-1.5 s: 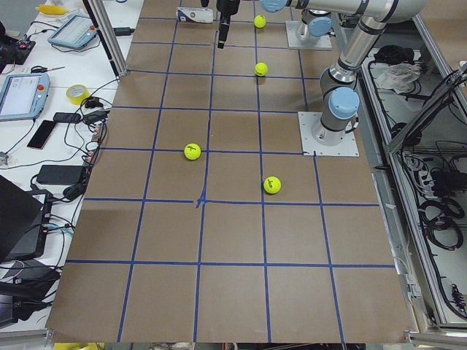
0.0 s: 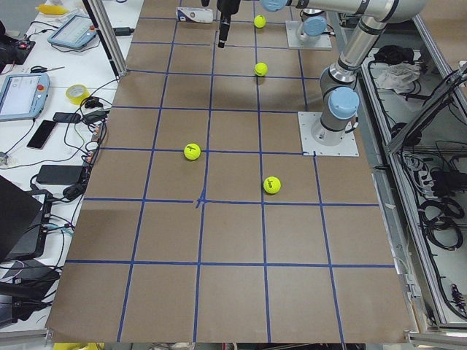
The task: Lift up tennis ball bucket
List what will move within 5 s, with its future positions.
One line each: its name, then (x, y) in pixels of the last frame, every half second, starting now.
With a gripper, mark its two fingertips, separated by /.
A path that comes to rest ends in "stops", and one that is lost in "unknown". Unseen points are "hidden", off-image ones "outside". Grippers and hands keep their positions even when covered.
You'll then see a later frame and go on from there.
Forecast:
clear tennis ball can with white label: (195, 15) (195, 15) (195, 15) (195, 15) (196, 15) (196, 14) (196, 13) (196, 14) (197, 24) (197, 36) (198, 48)
left gripper: outside outside (179, 19)/(180, 9) (179, 20)/(181, 9) (181, 22)/(182, 11) (181, 20)/(182, 10) (180, 19)/(181, 10) (182, 20)/(180, 11) (187, 31)/(181, 23) (192, 45)/(182, 38) (197, 58)/(183, 52)

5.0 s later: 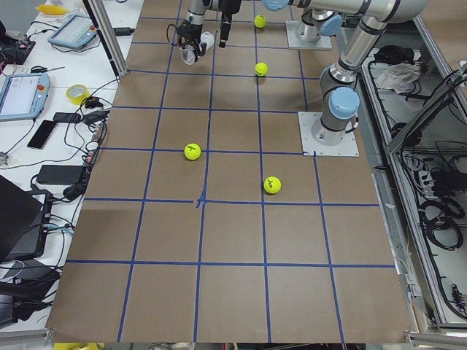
clear tennis ball can with white label: (198, 48) (201, 60) (204, 72) (207, 80) (208, 82) stops
left gripper: (197, 58)/(183, 52) (203, 69)/(189, 65) (210, 80)/(194, 78) (215, 87)/(198, 86) (216, 87)/(198, 86) (212, 81)/(192, 79) (208, 75)/(187, 73) (201, 68)/(182, 63) outside outside outside
right gripper: (221, 48)/(223, 42) (221, 48)/(223, 42) (222, 48)/(223, 42) (222, 48)/(223, 42) (222, 48)/(223, 42) (222, 48)/(223, 42) (222, 49)/(223, 42) (219, 53)/(220, 47) (211, 64)/(210, 59) (204, 75)/(201, 70) (195, 94)/(191, 90)

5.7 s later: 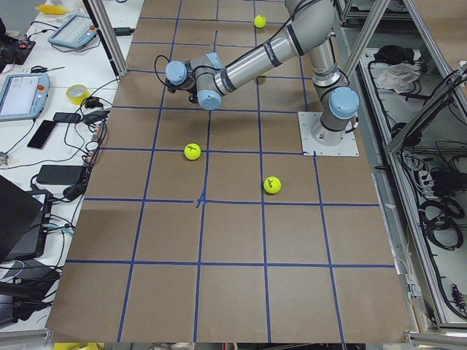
clear tennis ball can with white label: hidden hidden (207, 85) (207, 85) (207, 85) (207, 84) (207, 84) hidden hidden (190, 64) (189, 71)
right gripper: (196, 103)/(191, 100) (200, 102)/(195, 100) (204, 102)/(198, 100) (206, 101)/(201, 99) (206, 99)/(202, 98) (207, 98)/(203, 97) (206, 92)/(202, 91) (202, 79)/(199, 78) (196, 64)/(193, 62) (191, 56)/(189, 53) (188, 58)/(188, 55)

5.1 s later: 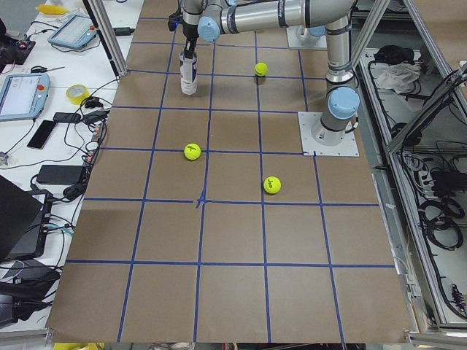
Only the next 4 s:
right gripper: (188, 59)/(188, 55) (189, 55)/(189, 50) (191, 51)/(191, 45) (201, 48)/(201, 42) (214, 46)/(214, 40) (223, 45)/(223, 39) stops

